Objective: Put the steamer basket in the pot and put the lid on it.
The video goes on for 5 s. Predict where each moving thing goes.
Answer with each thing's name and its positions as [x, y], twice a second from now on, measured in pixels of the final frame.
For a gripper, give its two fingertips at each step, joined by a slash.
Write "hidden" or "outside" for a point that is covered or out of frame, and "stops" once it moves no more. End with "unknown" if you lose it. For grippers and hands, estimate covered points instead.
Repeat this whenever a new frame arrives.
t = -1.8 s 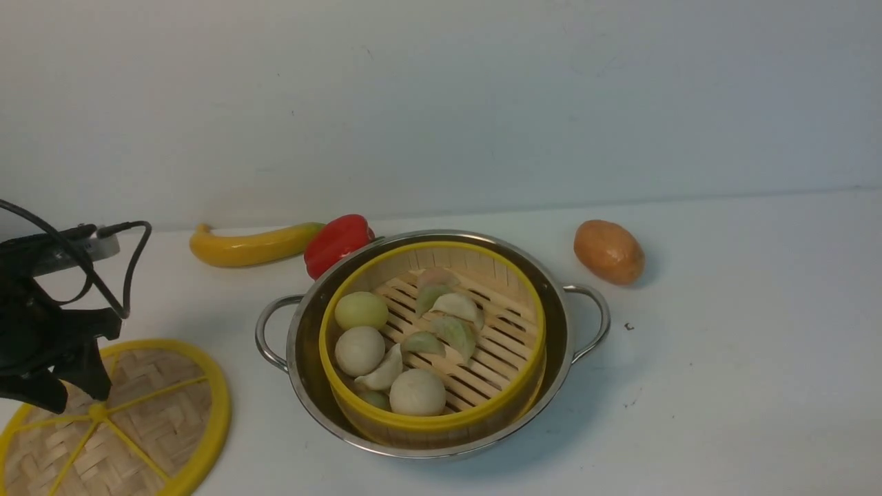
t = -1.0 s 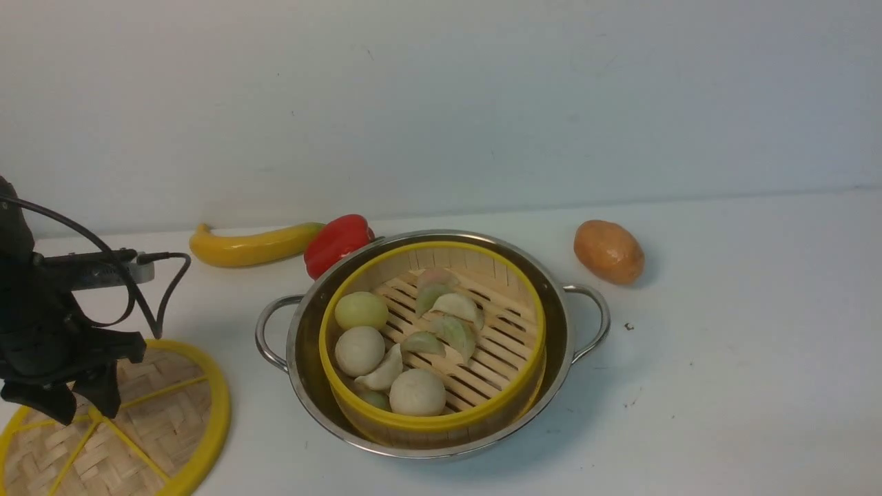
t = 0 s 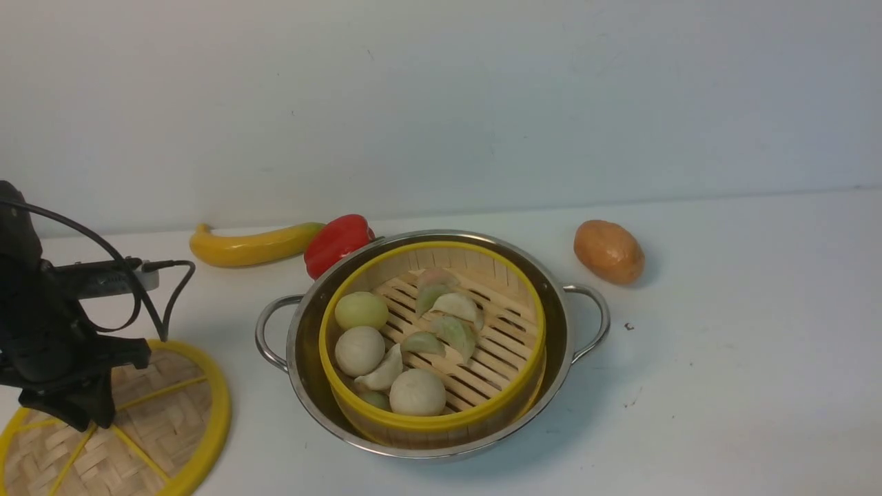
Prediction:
woven bamboo steamer lid with yellow rim: [110, 426] [177, 371] [243, 316] [310, 262] [383, 288] [428, 272] [427, 264] [428, 287] [426, 307] [424, 324] [434, 303]
robot's left gripper: [90, 426]/[107, 424] [95, 391]/[108, 389] [75, 250]/[88, 249] [276, 243]/[287, 245] [356, 262]/[368, 263] [403, 274]/[415, 275] [409, 247]/[421, 248] [414, 262]/[424, 268] [412, 286]/[421, 294] [407, 310]/[416, 317] [421, 278]/[429, 285]

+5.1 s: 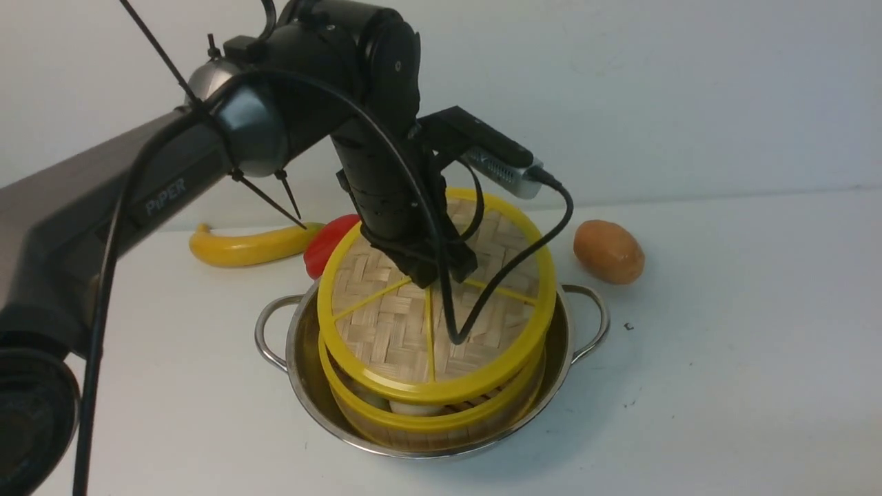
woven bamboo steamer lid with yellow rim: [437, 296] [433, 299] [426, 316] [424, 320] [425, 321] [432, 310] [435, 310] [433, 318] [431, 325] stops
robot's left gripper: [422, 278]/[430, 285] [415, 276]/[424, 283] [411, 294]/[420, 301] [410, 302]/[419, 309] [410, 301]/[419, 308] [420, 286]/[429, 293] [420, 282]/[429, 288] [420, 286]/[430, 293] [419, 306]/[428, 312] stops

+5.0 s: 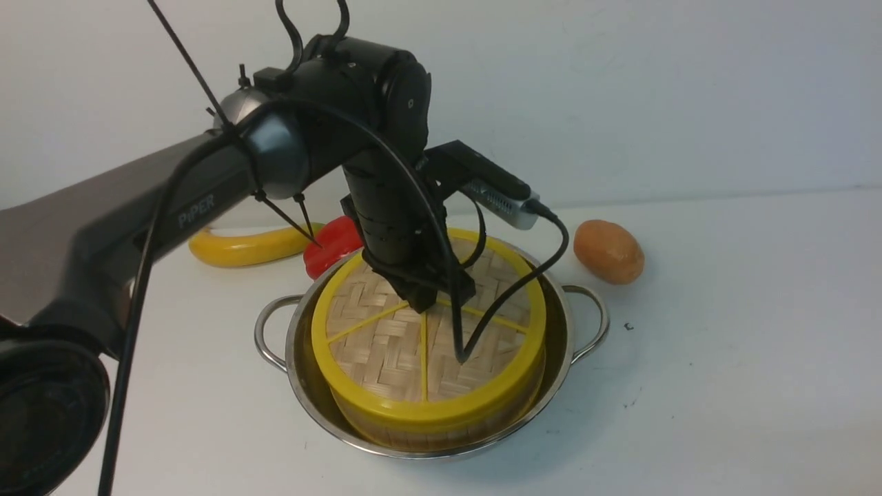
robot's left gripper: [418, 304]/[426, 310] [428, 284]/[445, 298] [417, 234]/[440, 254] [514, 52]/[551, 59] outside outside outside/[1, 332] outside outside outside outside

